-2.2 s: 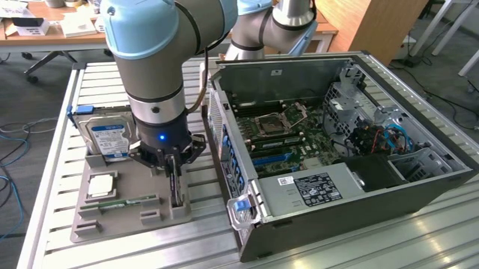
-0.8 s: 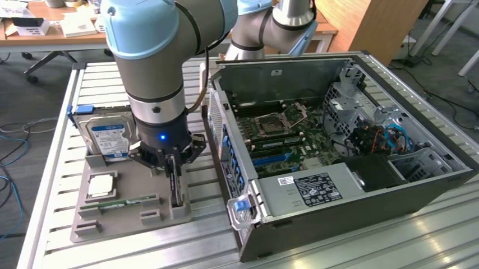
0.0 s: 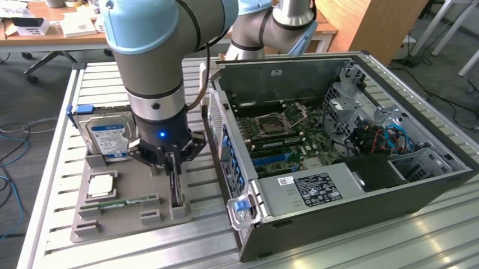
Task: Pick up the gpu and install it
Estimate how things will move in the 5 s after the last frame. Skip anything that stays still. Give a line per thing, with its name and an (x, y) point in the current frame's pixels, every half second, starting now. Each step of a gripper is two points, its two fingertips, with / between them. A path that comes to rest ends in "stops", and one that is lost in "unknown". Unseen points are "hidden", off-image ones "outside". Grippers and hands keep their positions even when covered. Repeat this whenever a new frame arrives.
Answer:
graphics card with black fan: (174, 173) (173, 168) (172, 162) (171, 153) (170, 145) (168, 136) (167, 128) (166, 118) (165, 107) (163, 102) (163, 100)
gripper: (178, 170)/(170, 171) (178, 166)/(169, 167) (177, 160)/(168, 162) (176, 155)/(167, 156) (175, 147)/(166, 149) (174, 135)/(164, 136) (173, 126)/(162, 127) (171, 114)/(160, 115) (170, 104)/(158, 105) (169, 99)/(157, 100) (169, 99)/(157, 100)

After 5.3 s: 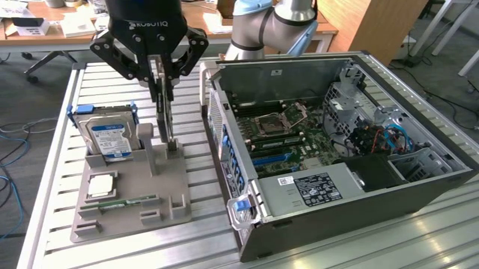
graphics card with black fan: (163, 99) (164, 99) (166, 98) (172, 98) (180, 96) (191, 95) (202, 93) (213, 91) (224, 90) (237, 88) (249, 87)
gripper: (169, 98)/(157, 99) (169, 98)/(157, 99) (171, 98)/(160, 99) (177, 97)/(165, 98) (184, 96)/(173, 97) (193, 95)/(182, 96) (204, 93)/(193, 94) (216, 91)/(205, 92) (228, 89)/(217, 90) (240, 88)/(230, 89) (252, 86)/(242, 87)

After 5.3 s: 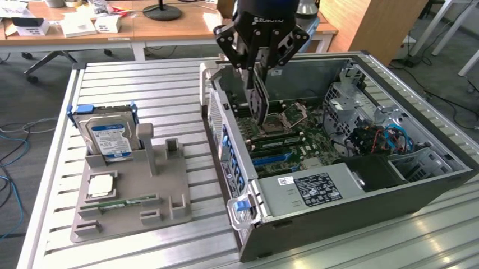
graphics card with black fan: (257, 86) (268, 85) (279, 84) (290, 83) (299, 82) (306, 80) (313, 79) (320, 78) (326, 78) (332, 77) (338, 76)
gripper: (259, 85)/(249, 86) (270, 84)/(261, 84) (281, 82)/(272, 83) (291, 81)/(282, 82) (300, 80)/(292, 81) (309, 79)/(301, 80) (317, 78)/(309, 79) (324, 77)/(316, 78) (330, 77)/(322, 77) (337, 76)/(329, 77) (343, 75)/(336, 76)

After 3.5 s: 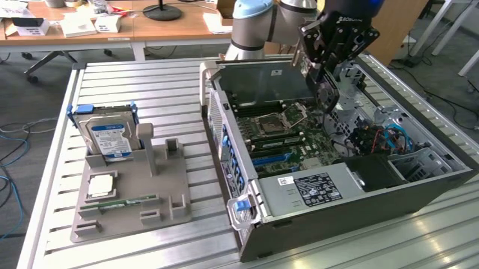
graphics card with black fan: (320, 78) (326, 78) (332, 77) (338, 76) (344, 75) (347, 74) (350, 73) stops
gripper: (324, 77)/(316, 78) (330, 77)/(322, 77) (337, 76)/(329, 77) (343, 75)/(336, 76) (350, 75)/(342, 76) (355, 75)/(348, 75) (359, 74)/(351, 75) stops

